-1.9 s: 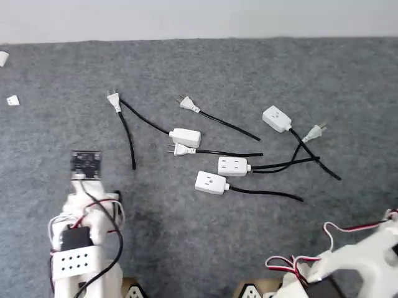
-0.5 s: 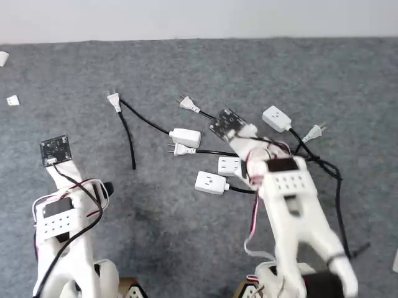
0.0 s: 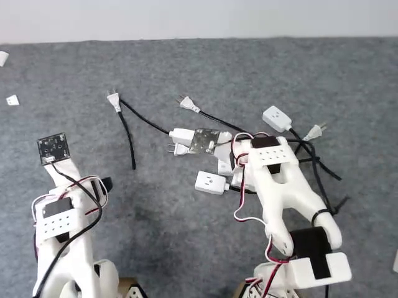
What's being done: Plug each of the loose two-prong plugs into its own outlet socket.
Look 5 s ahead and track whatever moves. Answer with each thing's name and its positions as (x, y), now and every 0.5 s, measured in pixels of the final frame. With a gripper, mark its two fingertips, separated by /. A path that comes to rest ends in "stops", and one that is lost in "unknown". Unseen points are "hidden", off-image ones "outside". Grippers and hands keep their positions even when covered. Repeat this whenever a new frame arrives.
white two-prong plug with black cord: (210, 151) hidden hidden hidden hidden (210, 176) stops
white six-slot socket with black cord: (259, 166) (251, 168) (243, 171) (235, 173) (220, 193) (205, 213) stops
right gripper: (239, 174)/(243, 154) (234, 173)/(239, 156) (229, 172)/(236, 157) (224, 171)/(233, 159) (208, 183)/(218, 175) (192, 196)/(203, 191) (200, 180)/(213, 178) (208, 165)/(223, 165) (215, 151)/(232, 153) (219, 150)/(236, 153) (220, 150)/(235, 153)

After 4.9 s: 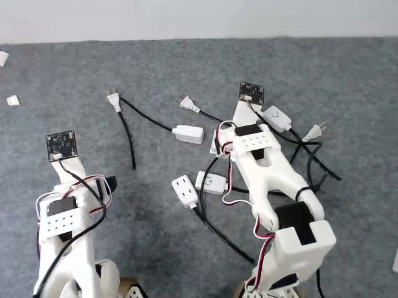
white two-prong plug with black cord: (207, 175) (206, 175) (206, 175) (234, 194) hidden hidden hidden hidden hidden hidden hidden
right gripper: (220, 150)/(236, 153) (219, 150)/(232, 153) (219, 149)/(229, 152) (240, 176)/(249, 176) (323, 201)/(331, 204) (331, 215)/(339, 212) (332, 225)/(339, 222) (331, 235)/(339, 231) (327, 239)/(336, 235) (326, 232)/(336, 231) (326, 229)/(336, 228)

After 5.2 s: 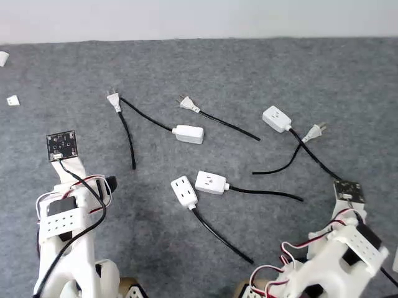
white two-prong plug with black cord: hidden hidden (347, 223) (346, 227) (343, 228) (335, 209) (340, 197) (340, 186) (339, 180) stops
right gripper: (326, 229)/(336, 228) (330, 223)/(340, 226) (336, 220)/(345, 224) (345, 227)/(352, 225) (354, 237)/(359, 231) (367, 225)/(371, 219) (375, 199)/(377, 193) (372, 179)/(374, 172) (367, 169)/(372, 167) (360, 164)/(370, 173) (341, 169)/(355, 183)

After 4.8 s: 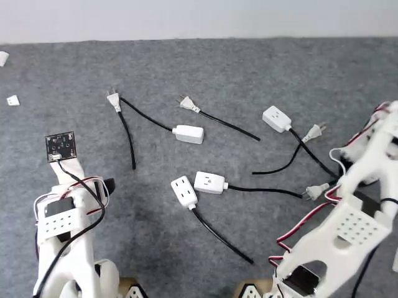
white two-prong plug with black cord: (338, 179) (338, 179) (338, 179) (336, 165) (317, 155) (291, 154) (290, 154) (290, 154) (290, 154) (290, 154) (287, 152)
white six-slot socket with black cord: (203, 214) (203, 214) (203, 214) (203, 214) (203, 214) (203, 214) (203, 214) (190, 216) (188, 236) (178, 228) (177, 231)
white outlet socket with black cord: (297, 137) (297, 137) (297, 137) (298, 133) (293, 130) (283, 129) (282, 128) stops
left gripper: (93, 184)/(114, 181) (93, 184)/(114, 181) (93, 184)/(114, 181) (105, 191)/(125, 189) (122, 192)/(141, 190) (145, 191)/(163, 186) (167, 197)/(186, 190) (167, 196)/(187, 189) (174, 208)/(193, 208) (162, 201)/(181, 199) (162, 205)/(197, 202)
right gripper: (348, 166)/(363, 181) (330, 174)/(343, 187) (331, 178)/(338, 184) (326, 167)/(333, 174) (307, 161)/(313, 166) (282, 160)/(289, 165) (281, 161)/(288, 166) (281, 161)/(288, 166) (281, 161)/(288, 166) (281, 161)/(288, 166) (278, 160)/(285, 165)

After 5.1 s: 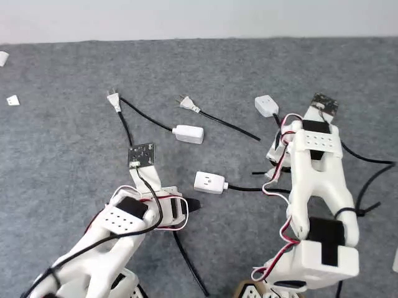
white two-prong plug with black cord: (287, 152) (264, 137) (200, 123) (154, 171) (145, 183) (143, 190) (143, 199) (149, 202) hidden hidden hidden
white outlet socket with black cord: (280, 127) (258, 129) (249, 132) stops
left gripper: (162, 206)/(200, 203) (138, 197)/(173, 184) (146, 202)/(171, 199) (147, 201)/(167, 200) (143, 198)/(159, 196) (131, 191)/(143, 188) (129, 194)/(139, 192) (137, 201)/(145, 203) (143, 204)/(150, 207) (147, 206)/(154, 210) (147, 209)/(155, 213)
right gripper: (277, 160)/(284, 165) (252, 155)/(262, 158) (199, 161)/(204, 155) (164, 196)/(170, 189) (159, 206)/(165, 198) (159, 214)/(165, 206) (155, 221)/(161, 213) (155, 221)/(161, 213) (158, 220)/(163, 212) (162, 215)/(168, 207) (164, 209)/(170, 201)

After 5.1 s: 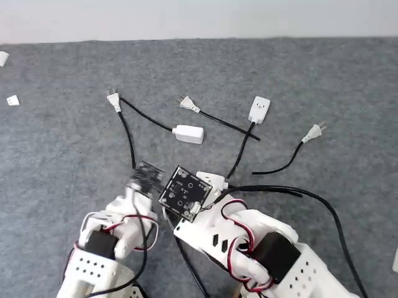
white two-prong plug with black cord: hidden hidden (178, 164) (173, 165) (170, 168) (163, 178) (156, 187) (150, 192) (145, 191) (148, 185) hidden
white six-slot socket with black cord: (177, 232) (177, 232) (178, 233) (178, 233) (178, 234) (176, 237) (175, 239) (175, 246) (177, 252) (191, 236) (233, 211)
left gripper: (147, 209)/(155, 214) (155, 214)/(162, 218) (105, 173)/(111, 172) (101, 171)/(107, 170) (101, 171)/(107, 170) (101, 172)/(107, 170) (101, 172)/(107, 171) (86, 170)/(92, 168) (64, 167)/(70, 164) (58, 168)/(65, 164) (73, 166)/(81, 162)
right gripper: (165, 208)/(171, 200) (160, 212)/(167, 204) (168, 178)/(180, 171) (165, 182)/(178, 175) (163, 186)/(176, 179) (160, 197)/(172, 191) (158, 208)/(168, 202) (156, 220)/(166, 213) (156, 227)/(166, 220) (169, 210)/(178, 203) (206, 175)/(216, 169)

